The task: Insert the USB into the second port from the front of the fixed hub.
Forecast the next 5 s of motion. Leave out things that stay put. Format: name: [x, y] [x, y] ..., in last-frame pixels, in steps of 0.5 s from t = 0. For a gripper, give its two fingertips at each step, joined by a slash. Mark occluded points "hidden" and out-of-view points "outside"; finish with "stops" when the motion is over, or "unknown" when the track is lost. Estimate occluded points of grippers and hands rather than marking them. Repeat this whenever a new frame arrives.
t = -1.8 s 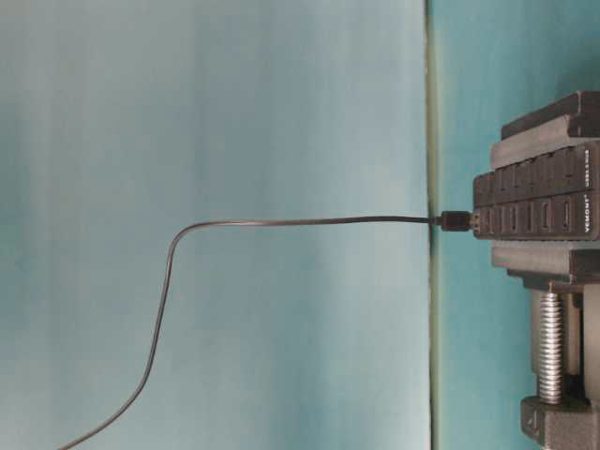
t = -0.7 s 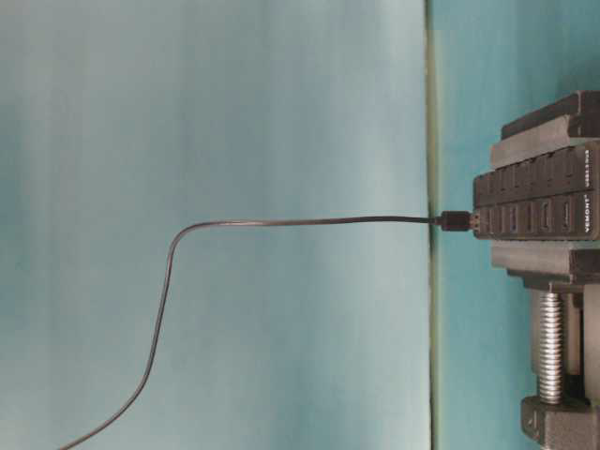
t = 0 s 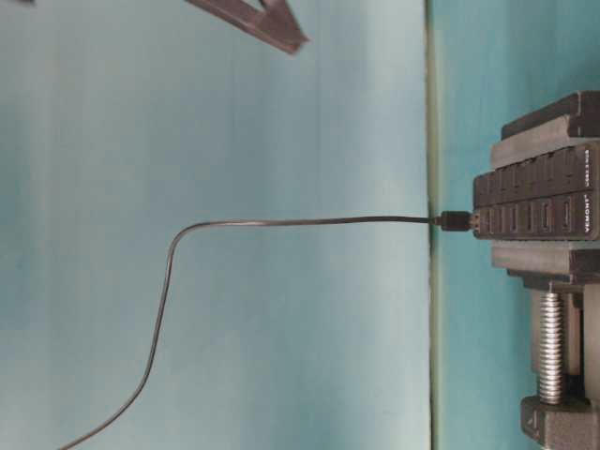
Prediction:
black robot gripper: [300, 46]/[297, 45] [339, 116]/[337, 115] [396, 153]/[393, 152] [411, 189]/[409, 188] [419, 190]/[416, 189] [421, 198]/[410, 198] [433, 204]/[414, 205] [450, 208]/[426, 208] [465, 218]/[440, 216] [472, 223]/[449, 221] [469, 223]/[454, 221]

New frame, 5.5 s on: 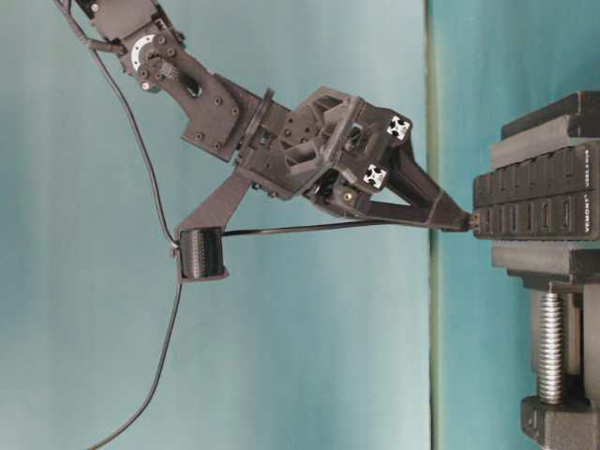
black USB plug with cable: [457, 221] [457, 222] [437, 221] [394, 222] [366, 227] [379, 227] [409, 216] [440, 213] [470, 211] [491, 210] [500, 213]
black robot gripper: [467, 222]/[459, 221] [463, 222]/[460, 221] [442, 222]/[440, 220] [398, 223]/[396, 221] [369, 229]/[368, 226] [382, 229]/[381, 227] [415, 218]/[412, 216] [445, 216]/[442, 213] [475, 213]/[471, 211] [497, 213]/[492, 211] [505, 216]/[501, 213]

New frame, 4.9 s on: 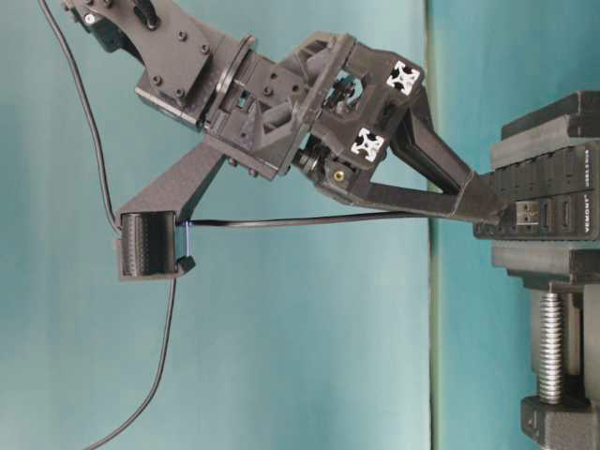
black USB plug with cable: [498, 213] [503, 215] [504, 219] [507, 219] [512, 217] [517, 216] [522, 217] [528, 216] stops
black robot gripper: [503, 216]/[499, 213] [508, 218]/[504, 215] [509, 222]/[504, 219] [512, 222]/[507, 219] [517, 220]/[512, 217] [522, 218]/[517, 216] [530, 219]/[525, 217] [537, 218]/[531, 217] [539, 218]/[533, 217] [540, 218]/[534, 217] [547, 221]/[524, 217]

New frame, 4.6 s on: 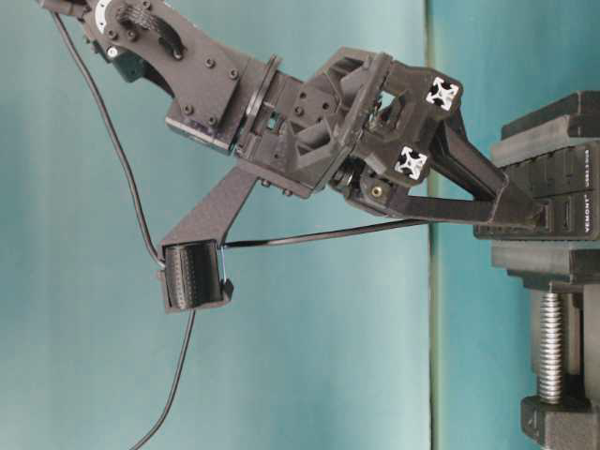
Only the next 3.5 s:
black robot gripper: [540, 218]/[534, 217] [549, 221]/[521, 218] [556, 218]/[515, 215] [533, 197]/[492, 198] [474, 171]/[436, 177] [434, 163]/[400, 171] [421, 166]/[389, 173] [410, 169]/[381, 174]

